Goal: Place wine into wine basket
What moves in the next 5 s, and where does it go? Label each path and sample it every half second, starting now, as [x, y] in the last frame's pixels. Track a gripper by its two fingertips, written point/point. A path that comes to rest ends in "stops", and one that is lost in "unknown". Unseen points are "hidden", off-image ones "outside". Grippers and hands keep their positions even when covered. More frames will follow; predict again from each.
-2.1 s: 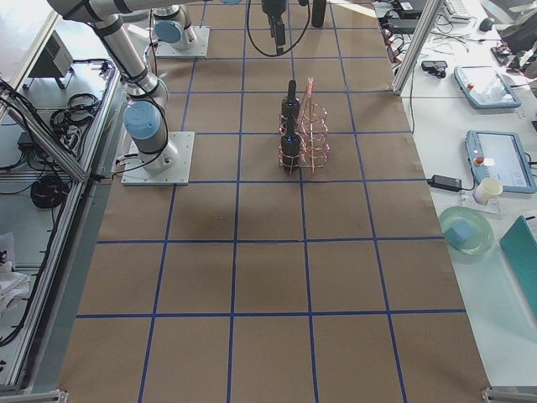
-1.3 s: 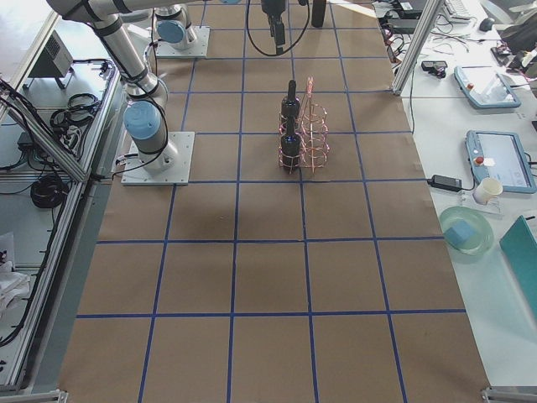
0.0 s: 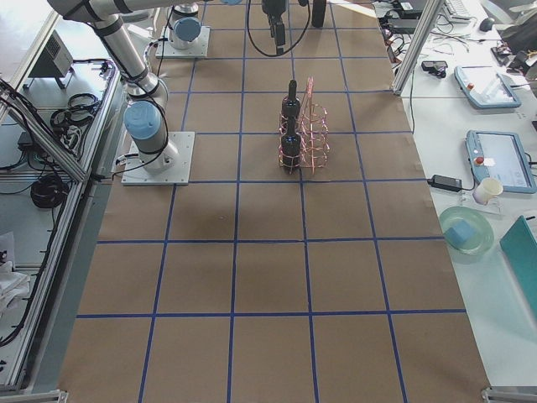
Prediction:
dark wine bottle: [319, 8] [319, 8] [319, 8] [319, 8] [318, 10] [317, 13] [307, 25] [289, 46] [274, 65] stops
robot's left gripper: outside outside outside outside outside outside outside/[311, 2] [291, 20]/[292, 24] [275, 41]/[277, 45] stops

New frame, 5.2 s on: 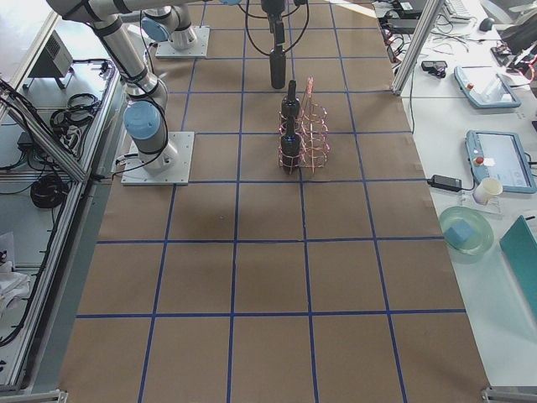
robot's left gripper: [279, 42]/[281, 46] [281, 42]/[282, 47] [280, 43]/[282, 47] [279, 37]/[283, 46] [292, 10]/[297, 20] outside outside outside stops
robot's right gripper: [274, 35]/[279, 52] [274, 36]/[279, 53] [276, 40]/[281, 56] [277, 44]/[282, 60] [279, 42]/[281, 58] [282, 32]/[283, 47] [283, 27]/[283, 40] [282, 36]/[282, 48] [279, 44]/[279, 55] [279, 47]/[279, 52] [277, 40]/[277, 45]

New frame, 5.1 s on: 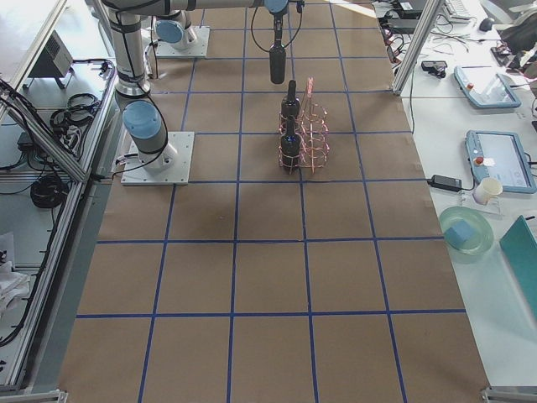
dark wine bottle: [278, 58] [277, 71] [276, 83] [274, 96] [286, 102] [293, 105] [294, 108] [294, 111] [294, 115] [294, 119] [292, 125]
robot's right gripper: [276, 39]/[276, 44] [266, 42]/[266, 47] [263, 58]/[264, 63] [275, 73]/[276, 79] [290, 78]/[291, 84] [294, 80]/[295, 86] [296, 84]/[297, 90] [296, 86]/[297, 93] [299, 91]/[300, 97] [297, 100]/[298, 106] [295, 106]/[296, 113]

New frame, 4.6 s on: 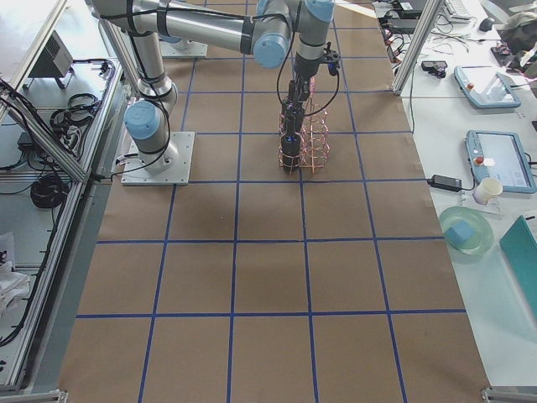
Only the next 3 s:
robot's right gripper: [296, 102]/[297, 108] [294, 107]/[295, 114] [293, 108]/[294, 117] [299, 88]/[301, 106] [292, 75]/[295, 92] [291, 69]/[293, 85] [288, 56]/[291, 72]

